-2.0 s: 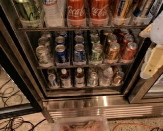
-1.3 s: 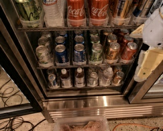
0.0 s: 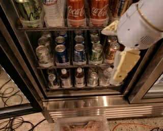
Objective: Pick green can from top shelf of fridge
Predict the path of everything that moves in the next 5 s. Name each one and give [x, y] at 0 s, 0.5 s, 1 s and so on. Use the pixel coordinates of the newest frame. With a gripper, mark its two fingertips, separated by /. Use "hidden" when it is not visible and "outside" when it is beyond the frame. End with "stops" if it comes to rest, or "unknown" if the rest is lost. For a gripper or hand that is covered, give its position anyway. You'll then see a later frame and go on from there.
robot gripper: [112, 83]/[102, 32] [79, 78]/[83, 31] [48, 65]/[66, 23] [34, 57]/[59, 21] [32, 55]/[59, 20] [15, 63]/[48, 26] [2, 68]/[48, 28] [0, 67]/[48, 29] [0, 64]/[49, 27] [0, 60]/[50, 25] [1, 57]/[51, 23]

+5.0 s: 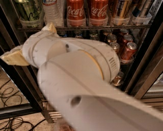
robot gripper: [1, 57]/[51, 23] [8, 38]/[54, 7] [10, 32]/[57, 1] [9, 32]/[61, 1] [8, 31]/[65, 1] [5, 32]/[64, 6] [5, 34]/[59, 14] [4, 34]/[58, 13] [2, 35]/[60, 13] [1, 33]/[63, 14] [6, 22]/[70, 20]

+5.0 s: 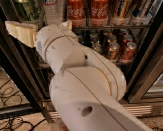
robot gripper: [6, 22]/[70, 20] [5, 21]/[65, 27] [5, 21]/[63, 29] [3, 30]/[61, 29] [3, 33]/[58, 28] [3, 33]/[54, 27] [4, 33]/[51, 25] [2, 32]/[43, 17] [2, 32]/[39, 12] [0, 31]/[41, 13] [0, 31]/[44, 15]

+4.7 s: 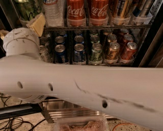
robot gripper: [0, 31]/[42, 13] [0, 31]/[45, 16] [0, 32]/[48, 18] [0, 31]/[49, 18] [0, 27]/[46, 14] [0, 23]/[42, 11] [1, 20]/[36, 9] [3, 18]/[33, 8] [8, 17]/[35, 8] [14, 16]/[37, 9] [15, 14]/[38, 8]

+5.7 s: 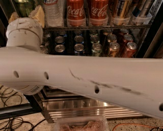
green LaCroix can: [27, 13] [27, 13] [27, 13] [27, 13] [27, 13] [27, 12] [27, 12] [26, 11] [25, 9] [29, 10] [34, 11]
robot gripper: [15, 12]/[39, 6] [13, 11]/[37, 5] [11, 10]/[36, 4] [14, 10]/[38, 4] [15, 7]/[38, 2] [15, 7]/[37, 2] [15, 7]/[36, 2] [13, 5]/[35, 1] [9, 2]/[34, 0] [14, 2]/[39, 2] [18, 3]/[44, 3]

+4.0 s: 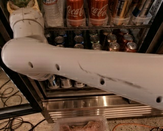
green LaCroix can: [25, 9] [29, 10] [34, 11] [41, 13] [50, 15] [55, 16] [55, 17] [54, 25] [57, 26] [58, 25] [56, 26]
robot gripper: [9, 2]/[34, 0] [14, 2]/[39, 2] [18, 3]/[44, 3] [26, 4]/[52, 6] [38, 5]/[61, 9] [44, 6]/[66, 11] [44, 8]/[65, 12] [44, 16]/[64, 20] [46, 17]/[66, 22] [47, 16]/[68, 21] [45, 16]/[66, 22]

